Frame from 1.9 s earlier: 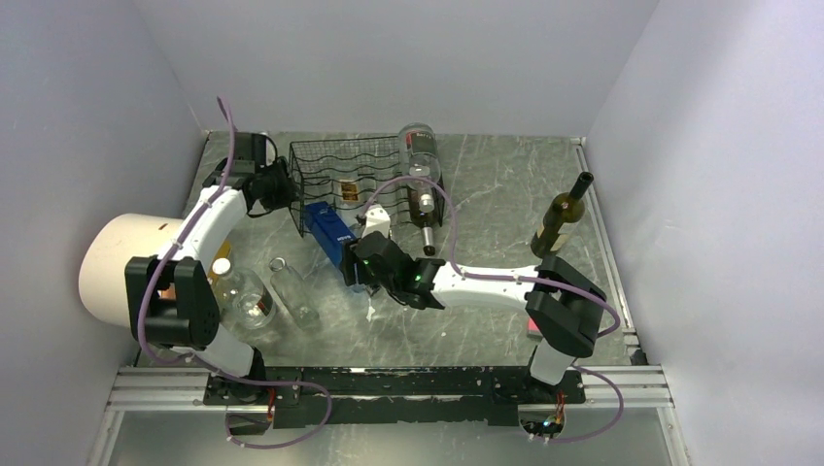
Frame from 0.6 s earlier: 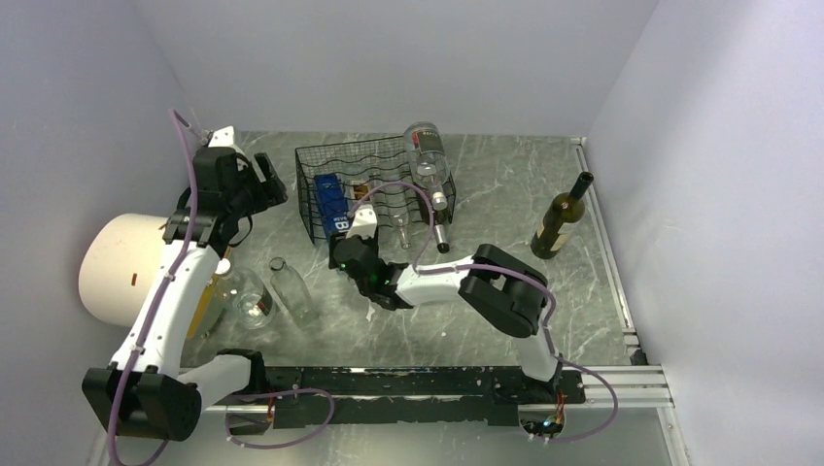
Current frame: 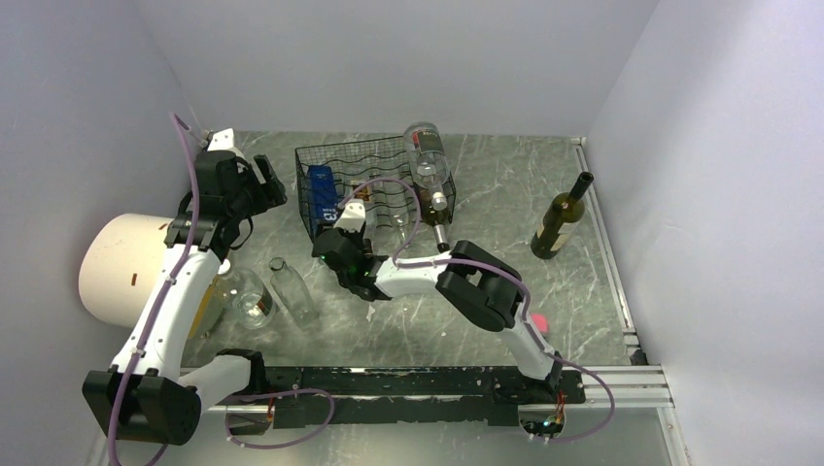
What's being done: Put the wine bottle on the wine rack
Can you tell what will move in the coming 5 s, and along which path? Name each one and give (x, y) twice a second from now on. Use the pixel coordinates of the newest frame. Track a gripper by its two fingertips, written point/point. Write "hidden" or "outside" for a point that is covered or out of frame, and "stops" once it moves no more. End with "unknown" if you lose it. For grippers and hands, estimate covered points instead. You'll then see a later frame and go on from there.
slim clear glass bottle: (295, 293) (295, 293) (295, 293) (295, 293) (295, 293) (295, 293) (298, 293) (321, 274) (372, 244) (363, 233) (355, 222)
robot's left gripper: (251, 197)/(283, 188) (252, 197)/(283, 187) (249, 192)/(282, 183) (232, 175)/(268, 167) (218, 187)/(257, 183) (218, 209)/(255, 202) (220, 220)/(256, 210) (244, 196)/(279, 197) (289, 178)/(321, 202) (345, 218)/(358, 256) (349, 214)/(359, 241)
robot's right gripper: (319, 233)/(341, 233) (310, 223)/(341, 227) (305, 205)/(337, 210) (307, 223)/(338, 212) (281, 284)/(305, 255) (274, 283)/(291, 262) (273, 269)/(282, 258) (308, 251)/(318, 240) (360, 215)/(372, 206) (362, 187)/(376, 180) (351, 192)/(363, 185)

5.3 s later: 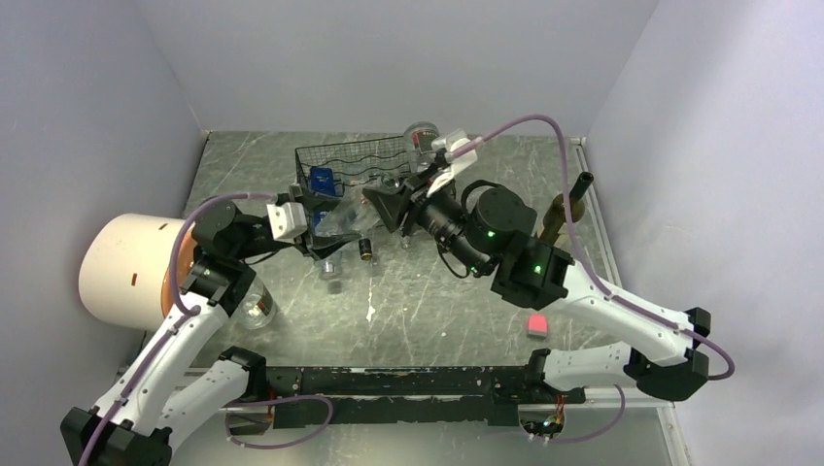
slim clear glass bottle: (349, 215) (339, 216) (327, 231) (320, 235) (314, 237) (342, 196) (375, 154) (390, 144) (391, 160) (393, 172) (393, 178)
robot's left gripper: (353, 204)/(360, 233) (335, 198)/(347, 225) (332, 223)/(340, 246) (330, 222)/(336, 244) (331, 225)/(335, 246) (331, 214)/(339, 248) (321, 196)/(342, 235) (262, 152)/(307, 160) (254, 158)/(299, 164) stops
robot's right gripper: (362, 189)/(379, 179) (377, 226)/(407, 195) (332, 212)/(366, 188) (342, 245)/(369, 218) (342, 256)/(358, 240) (362, 226)/(382, 213) (390, 181)/(413, 173) (397, 177)/(421, 172) (391, 185)/(413, 182) stops

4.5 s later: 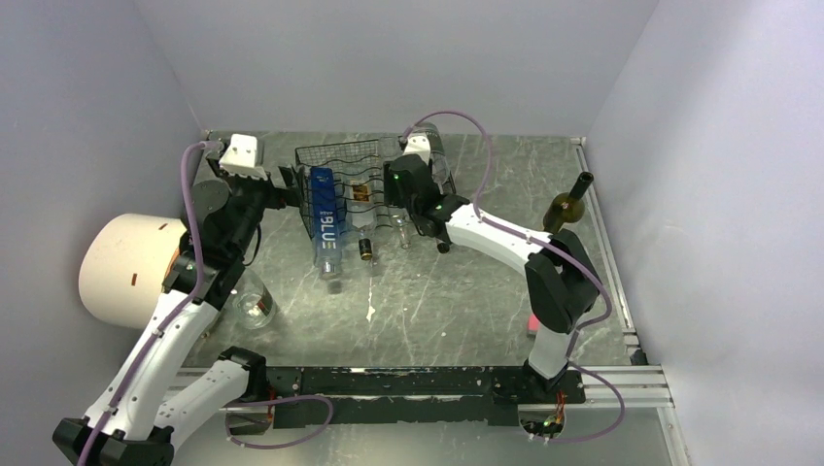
wide clear bottle with white cap: (246, 296) (246, 296) (246, 296) (246, 296) (246, 296) (246, 296) (246, 296) (258, 297) (284, 300) (304, 306) (310, 308)
robot's left gripper: (257, 159)/(301, 166) (256, 159)/(301, 166) (255, 159)/(299, 166) (212, 132)/(265, 136) (188, 128)/(245, 131) (189, 128)/(246, 131) (193, 126)/(249, 129) (201, 127)/(255, 128) (237, 146)/(284, 146) (258, 177)/(300, 173) (271, 230)/(309, 223)
robot's right gripper: (390, 186)/(411, 184) (388, 189)/(409, 187) (382, 179)/(413, 177) (335, 203)/(358, 190) (258, 273)/(273, 248) (232, 287)/(245, 262) (218, 275)/(225, 263) (250, 277)/(256, 265) (323, 302)/(329, 290) (364, 330)/(370, 319) (374, 339)/(379, 328)

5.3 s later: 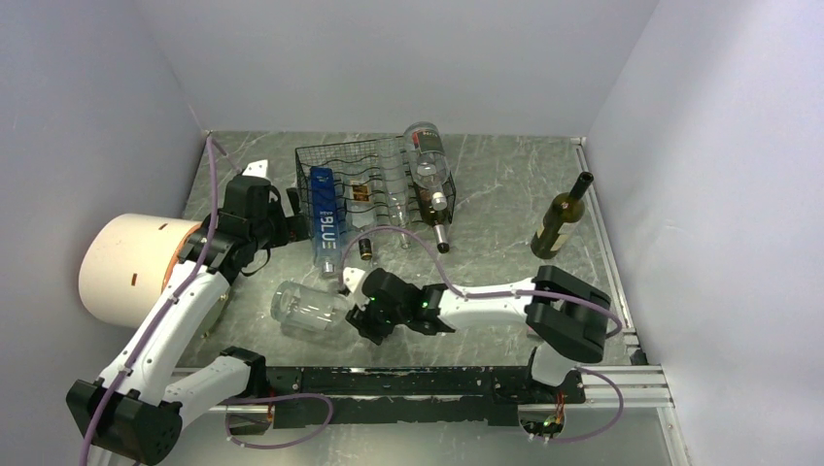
wide clear bottle with white cap: (310, 309) (309, 306) (308, 301) (319, 306) (324, 286) (335, 221) (346, 171) (349, 174) stops
robot's left gripper: (270, 233)/(308, 225) (267, 231)/(306, 223) (266, 230)/(305, 223) (264, 229)/(303, 222) (253, 212)/(293, 203) (227, 179)/(272, 175) (256, 204)/(295, 198) stops
robot's right gripper: (361, 333)/(370, 315) (350, 330)/(359, 311) (351, 325)/(356, 315) (363, 330)/(368, 319) (364, 321)/(369, 309) (357, 247)/(369, 240) (354, 220)/(367, 217) (354, 219)/(366, 217) (355, 213)/(367, 211) (344, 196)/(372, 194) (366, 167)/(399, 166)

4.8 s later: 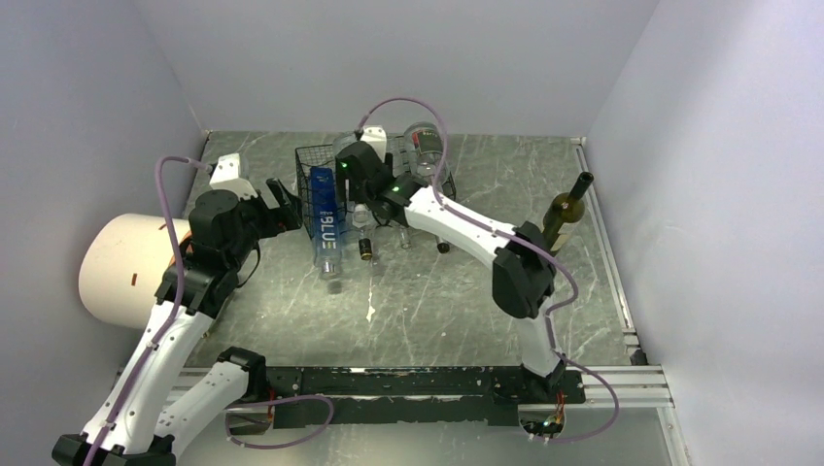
dark green wine bottle: (559, 221) (559, 221) (559, 221) (559, 221) (559, 221) (547, 219) (524, 215) (496, 210) (458, 226) (429, 240) (416, 235)
robot's left gripper: (261, 206)/(300, 199) (264, 201)/(302, 197) (267, 202)/(305, 197) (268, 203)/(306, 199) (271, 203)/(309, 200) (280, 199)/(316, 200) (323, 185)/(349, 203) (367, 191)/(388, 212) (395, 207)/(413, 237) (410, 234)/(422, 267) (415, 237)/(423, 264)
robot's right gripper: (343, 187)/(373, 185) (425, 145)/(465, 147) (574, 131)/(609, 155) (580, 172)/(603, 190) (577, 177)/(592, 187) (574, 186)/(584, 192) (541, 177)/(552, 179) (502, 174)/(513, 171) (465, 188)/(474, 182) (436, 198)/(441, 192) (429, 197)/(433, 191)

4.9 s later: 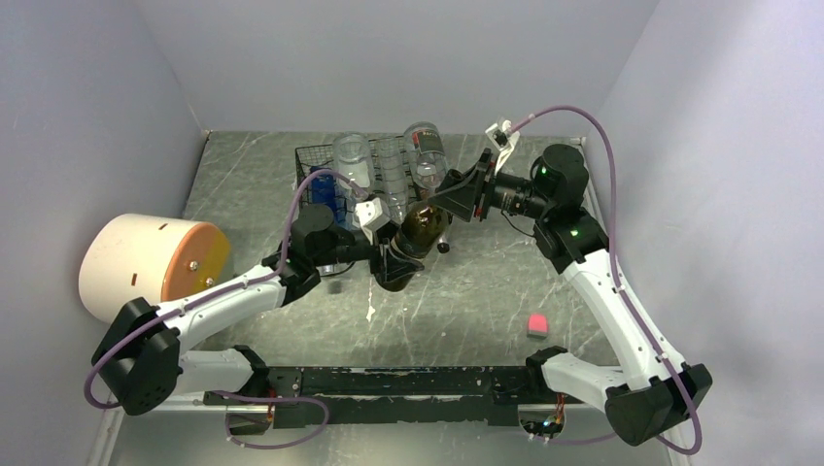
dark green wine bottle: (417, 238) (412, 220) (406, 185) (404, 161) (404, 169) (409, 177) (406, 175) (406, 171) (414, 162) (428, 142) (401, 144)
robot's left gripper: (415, 239)/(423, 263) (403, 220)/(415, 251) (393, 161)/(405, 194) (404, 137)/(405, 164) (410, 147)/(403, 168) (420, 159)/(410, 178) (413, 155)/(405, 177) (410, 152)/(404, 179) (402, 137)/(403, 174) (363, 119)/(391, 158) (303, 140)/(351, 149)
robot's right gripper: (429, 198)/(433, 191) (428, 201)/(442, 180) (448, 175)/(471, 153) (461, 181)/(488, 159) (447, 221)/(466, 202) (444, 227)/(456, 217) (438, 223)/(446, 217) (439, 217)/(448, 211) (445, 208)/(454, 202) (451, 190)/(462, 187) (415, 192)/(425, 191)

